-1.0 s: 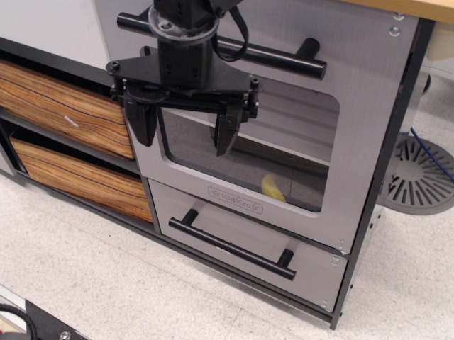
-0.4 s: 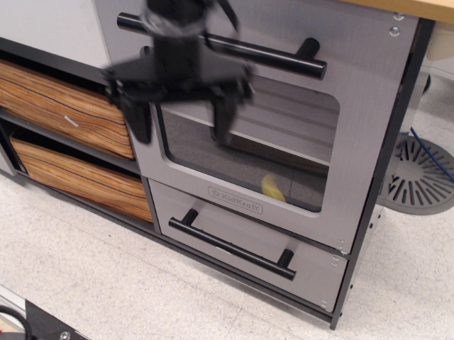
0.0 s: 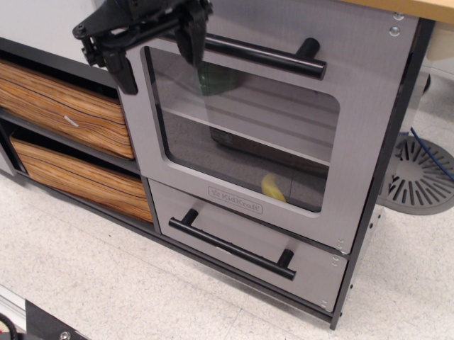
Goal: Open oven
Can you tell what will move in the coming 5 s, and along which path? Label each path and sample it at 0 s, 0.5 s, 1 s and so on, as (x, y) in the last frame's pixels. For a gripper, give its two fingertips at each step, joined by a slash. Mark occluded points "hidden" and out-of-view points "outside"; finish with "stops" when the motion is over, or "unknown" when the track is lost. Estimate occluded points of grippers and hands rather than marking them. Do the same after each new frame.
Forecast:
gray oven door with window and black handle: (248, 106) (248, 106) (248, 106) (248, 106) (236, 119) (236, 119) (236, 119) (236, 119) (236, 120) stops
black robot gripper: (131, 93)/(196, 67) (132, 81)/(185, 47) (144, 72)/(189, 35) (160, 79)/(203, 41) (150, 101)/(195, 62) (126, 109)/(182, 79) (101, 118)/(168, 95) (48, 145)/(112, 141) (0, 116)/(40, 113) (0, 83)/(36, 75) (8, 65)/(50, 50)

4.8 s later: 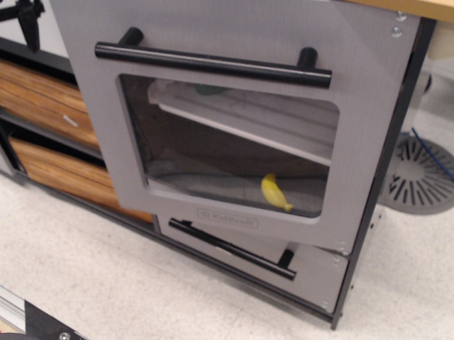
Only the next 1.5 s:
gray oven door with window and black handle: (235, 120) (232, 124) (221, 140) (211, 156)
black robot gripper: (0, 62)/(34, 52) (21, 69)/(74, 47) (38, 95)/(99, 72) (52, 118)/(116, 97)

